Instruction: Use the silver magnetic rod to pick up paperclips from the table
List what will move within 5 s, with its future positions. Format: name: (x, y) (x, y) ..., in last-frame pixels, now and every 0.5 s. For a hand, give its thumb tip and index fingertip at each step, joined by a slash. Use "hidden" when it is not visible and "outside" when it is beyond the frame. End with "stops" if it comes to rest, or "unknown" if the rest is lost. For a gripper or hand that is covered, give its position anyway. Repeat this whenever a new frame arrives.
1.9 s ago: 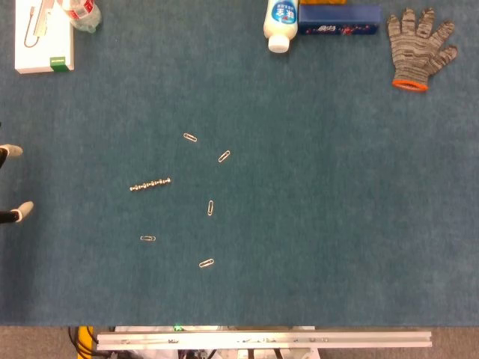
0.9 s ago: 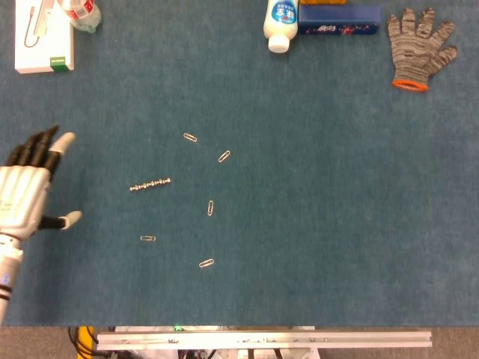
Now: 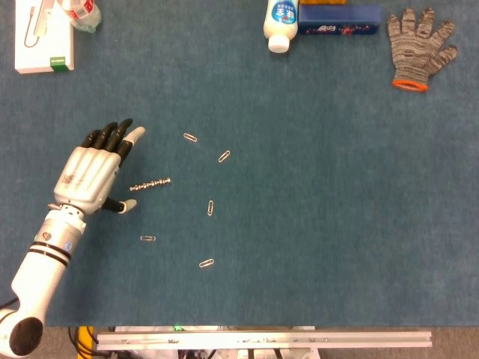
white and black robot hand: (135, 202)/(143, 129) (141, 197)/(149, 126) (146, 199)/(155, 129) (145, 196)/(153, 126) (142, 190)/(147, 121) (136, 181)/(137, 115) (136, 186)/(137, 134) (136, 192)/(135, 161) (138, 192)/(136, 170) (140, 191)/(136, 175) (138, 187)/(135, 178)

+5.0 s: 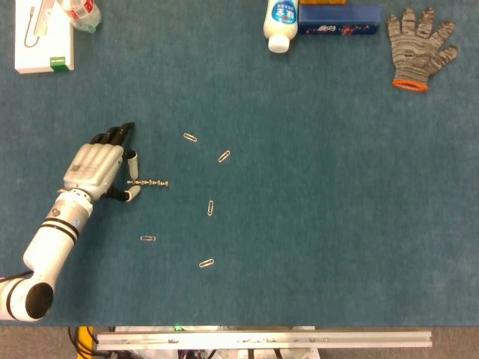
silver magnetic rod: (147, 182) (147, 182) (148, 179) (151, 180) (156, 183) (160, 188) (163, 200) (151, 221) (146, 237) (142, 237) (139, 232)
white and black robot hand: (138, 187)/(135, 178) (138, 186)/(135, 179) (138, 184)/(134, 179) (141, 185)/(138, 178) (148, 187)/(144, 180) (154, 191)/(150, 184) (156, 203)/(153, 196) (144, 224)/(141, 217) (140, 239)/(137, 232) (136, 239)/(133, 233) (135, 234)/(131, 228)

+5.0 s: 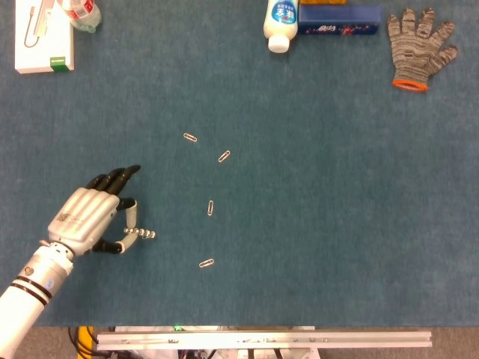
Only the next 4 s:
silver magnetic rod: (139, 232) (163, 218) (185, 213) (194, 209) (199, 208) (195, 204) (153, 186) (124, 182) (128, 176)
metal paperclip: (147, 236) (171, 222) (190, 217) (198, 214) (202, 213) (199, 208) (158, 190) (129, 188) (134, 194)
metal paperclip: (210, 208) (210, 208) (210, 208) (210, 208) (209, 208) (205, 203) (162, 185) (136, 185) (126, 194)
white and black robot hand: (135, 234)/(131, 228) (159, 221)/(156, 214) (180, 214)/(177, 208) (190, 209)/(187, 203) (196, 208)/(194, 202) (192, 205)/(190, 199) (152, 187)/(148, 181) (119, 182)/(118, 175) (100, 178)/(106, 133)

